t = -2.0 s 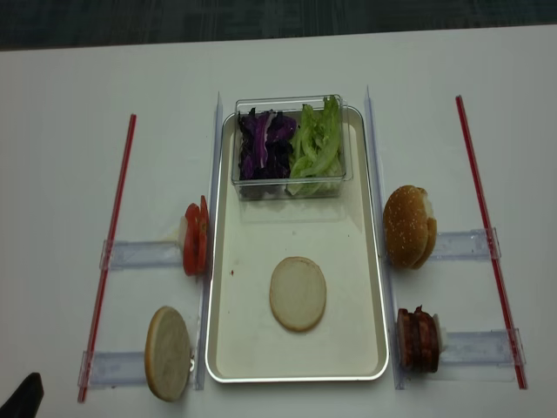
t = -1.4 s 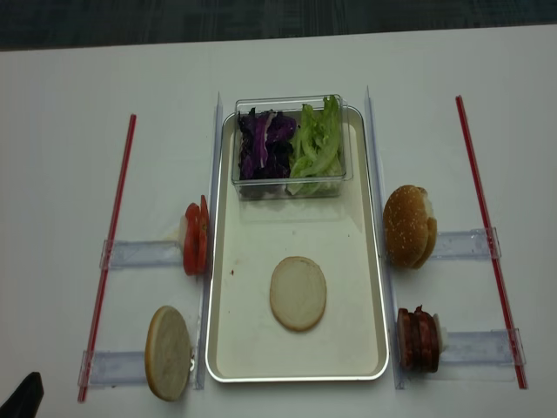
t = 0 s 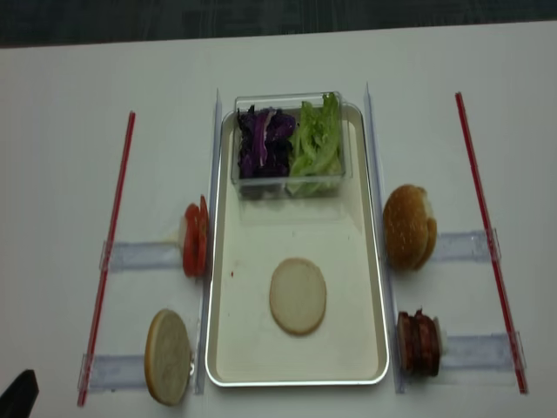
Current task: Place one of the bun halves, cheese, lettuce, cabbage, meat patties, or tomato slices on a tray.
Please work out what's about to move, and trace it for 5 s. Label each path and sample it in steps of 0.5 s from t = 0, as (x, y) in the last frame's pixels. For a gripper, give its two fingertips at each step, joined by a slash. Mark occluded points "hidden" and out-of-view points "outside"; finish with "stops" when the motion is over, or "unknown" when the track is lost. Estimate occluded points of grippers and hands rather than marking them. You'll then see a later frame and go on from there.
robot's left gripper: outside outside/(15, 354) outside/(31, 315) (2, 266)/(52, 264) (26, 262)/(71, 261) (46, 226)/(89, 225) (64, 193)/(104, 192) (78, 181)/(117, 181) (132, 180)/(169, 179) (182, 193)/(216, 194) (204, 213)/(235, 212)

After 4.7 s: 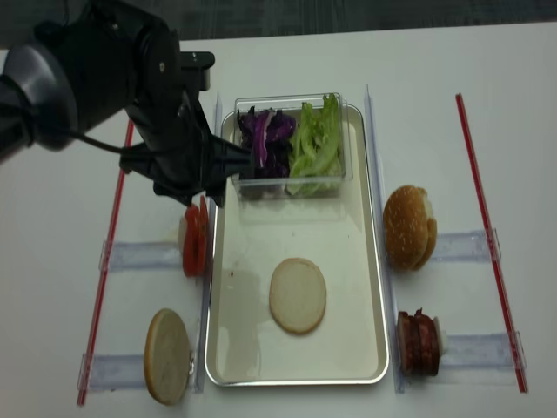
red tomato slice: (203, 234) (203, 234) (203, 234) (203, 234) (203, 234) (203, 234) (201, 234) (201, 234) (199, 229) (196, 223) (187, 212)
robot's left gripper: (198, 201)/(232, 201) (204, 218)/(234, 217) (198, 225)/(227, 225) (202, 225)/(227, 225) (201, 222)/(225, 223) (199, 228)/(219, 228) (200, 229)/(212, 230) (203, 229)/(209, 229) (201, 226)/(207, 227) (194, 214)/(200, 215) (187, 206)/(192, 206)

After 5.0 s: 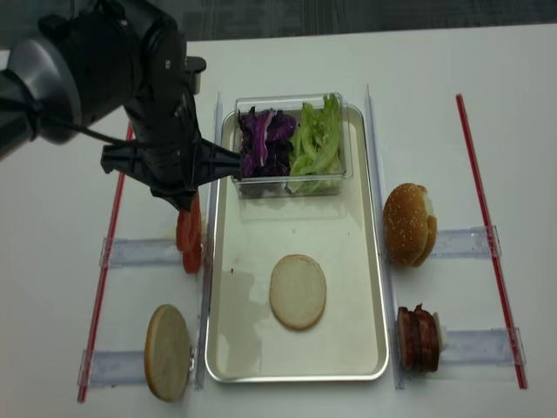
red tomato slice: (187, 212) (183, 232) (191, 266) (209, 278) (234, 273) (270, 261) (290, 263) (297, 271) (305, 279) stops
robot's left gripper: (187, 206)/(192, 206) (183, 222)/(189, 222) (188, 252)/(193, 252) (208, 276)/(213, 275) (241, 261)/(245, 260) (293, 256)/(298, 254) (324, 264)/(329, 262) (330, 274)/(334, 273) (338, 281)/(342, 279) stops

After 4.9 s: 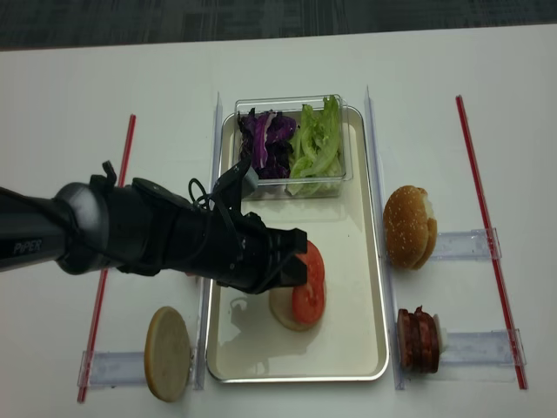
red tomato slice: (307, 282) (303, 284) (300, 287) (298, 289) (297, 292) stops
robot's left gripper: (337, 282)/(341, 281) (333, 282)/(337, 281) (331, 285)/(341, 282) (324, 287)/(350, 280) (321, 291)/(349, 285) (312, 288)/(340, 283) (301, 291)/(329, 286) (287, 296)/(314, 293) (246, 282)/(277, 285) (182, 245)/(215, 254) (166, 236)/(199, 243)

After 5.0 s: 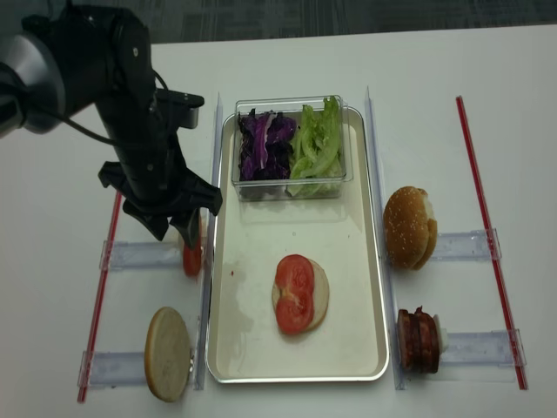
robot's left gripper: (162, 234)/(195, 241) (99, 219)/(133, 222) (56, 216)/(91, 216) (37, 181)/(75, 180) outside/(44, 165) outside/(21, 247) outside/(15, 316) outside/(27, 381) outside/(30, 371) outside/(34, 371) outside/(34, 370)

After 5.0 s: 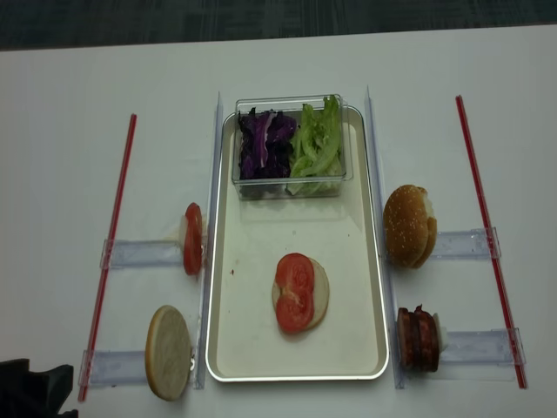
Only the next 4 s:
robot's left gripper: outside/(34, 370) outside/(24, 369) outside/(5, 376) outside/(1, 380) stops

